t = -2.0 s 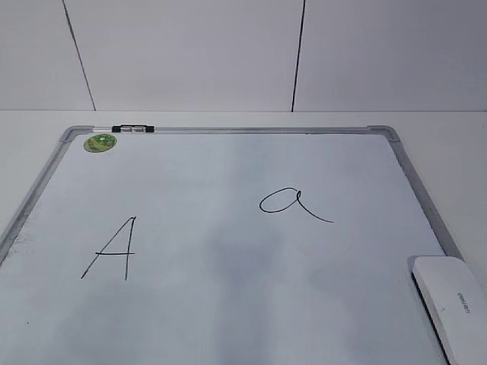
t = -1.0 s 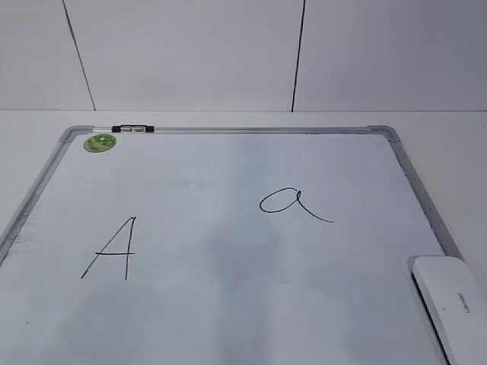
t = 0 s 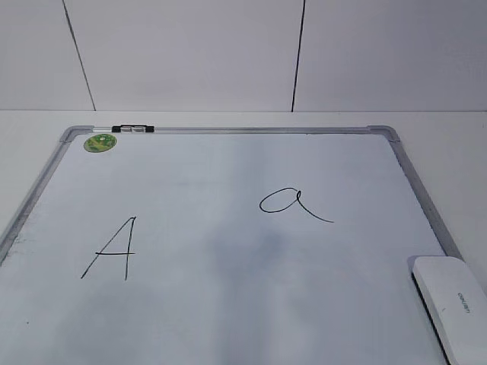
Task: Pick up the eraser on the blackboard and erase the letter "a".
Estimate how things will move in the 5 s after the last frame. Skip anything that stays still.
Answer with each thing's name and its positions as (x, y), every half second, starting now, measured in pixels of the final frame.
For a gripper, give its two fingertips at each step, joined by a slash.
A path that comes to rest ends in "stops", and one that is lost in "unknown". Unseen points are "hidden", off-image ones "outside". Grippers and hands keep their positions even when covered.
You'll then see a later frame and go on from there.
right gripper: outside outside outside outside outside outside (467, 295)/(485, 280) (467, 300)/(485, 284) (462, 308)/(485, 293) (449, 316)/(485, 301) (441, 316)/(485, 300)

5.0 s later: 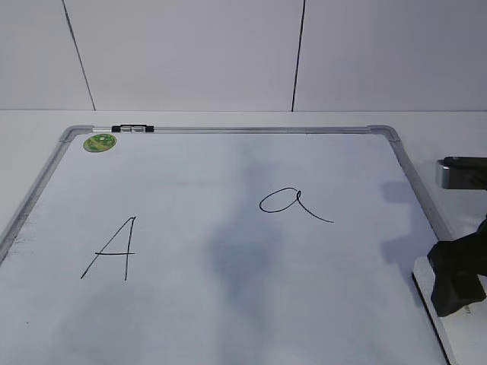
right gripper: (441, 316)/(485, 300) (443, 316)/(485, 301) (437, 317)/(485, 301) (434, 318)/(485, 302) (433, 319)/(485, 303) (433, 321)/(485, 304) (432, 321)/(485, 304) (431, 320)/(485, 303) stops

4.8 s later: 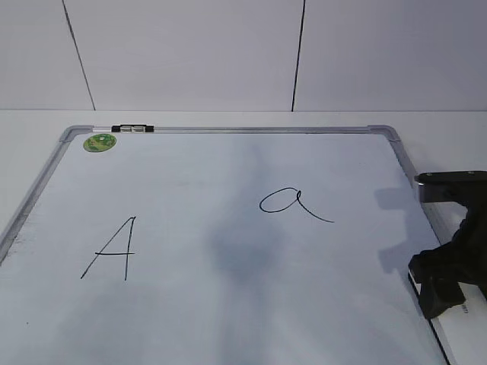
white board eraser: (459, 315) (459, 315) (459, 316) (466, 317) (477, 297) (483, 275) stops
right gripper: (428, 318)/(485, 301) (428, 318)/(485, 301) (429, 319)/(485, 303) (436, 320)/(485, 303) (449, 300)/(485, 283) (457, 279)/(485, 262) stops

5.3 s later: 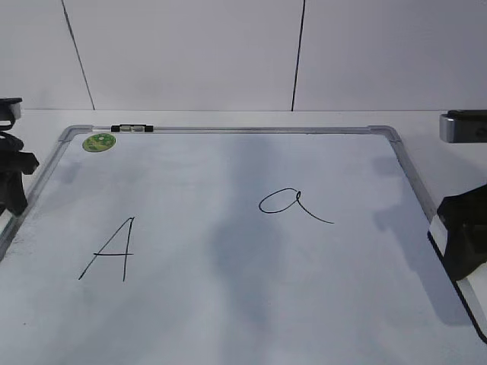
white board eraser: (482, 277) (482, 277) (482, 277) (482, 277) (482, 277) (482, 277) (482, 277) (419, 246) (356, 214) (317, 199) (296, 209)
left gripper: (20, 214)/(0, 216) (21, 222)/(4, 223) (17, 223)/(2, 223) (19, 222)/(4, 222) (19, 222)/(7, 222) (20, 222)/(10, 222) stops
right gripper: (455, 280)/(485, 263) (455, 280)/(485, 263) (455, 280)/(485, 263) (455, 280)/(485, 263) (455, 280)/(485, 263) (455, 280)/(485, 263) (455, 280)/(485, 263) (393, 247)/(431, 232) (331, 215)/(375, 200) (293, 200)/(340, 186) (272, 211)/(318, 195)

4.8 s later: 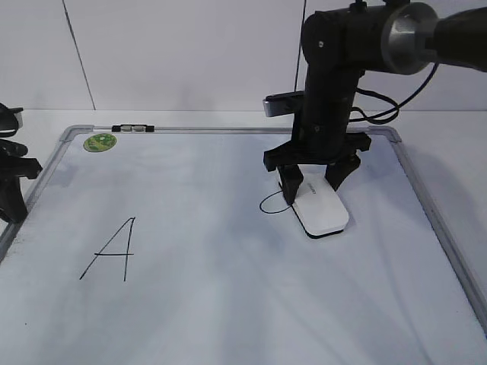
white board eraser: (313, 202) (271, 218) (298, 204) (322, 201) (306, 227) (298, 208) (346, 169) (422, 206) (425, 222) (421, 226) (420, 227)
right gripper: (289, 204)/(335, 190) (247, 222)/(292, 202) (274, 207)/(319, 191) (298, 203)/(344, 188) (281, 230)/(327, 209) (272, 213)/(319, 186) (318, 172)/(369, 148) (391, 205)/(449, 192) (397, 219)/(453, 212) (393, 224)/(448, 217) (392, 224)/(447, 219)

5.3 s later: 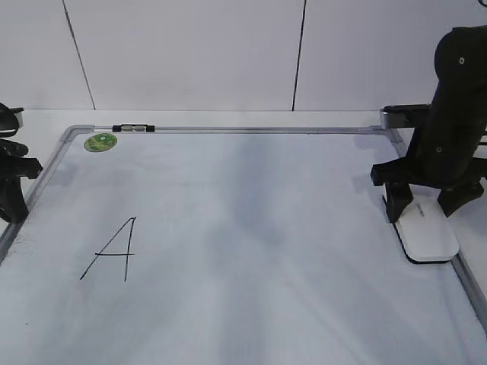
left gripper: (20, 222)/(12, 222) (20, 222)/(11, 222) (21, 222)/(10, 222) (22, 158)/(17, 157) outside outside outside outside outside outside outside
right gripper: (392, 222)/(447, 217) (400, 196)/(455, 192) (409, 170)/(464, 167) (422, 164)/(480, 159) (443, 135)/(485, 131) outside outside outside outside outside outside

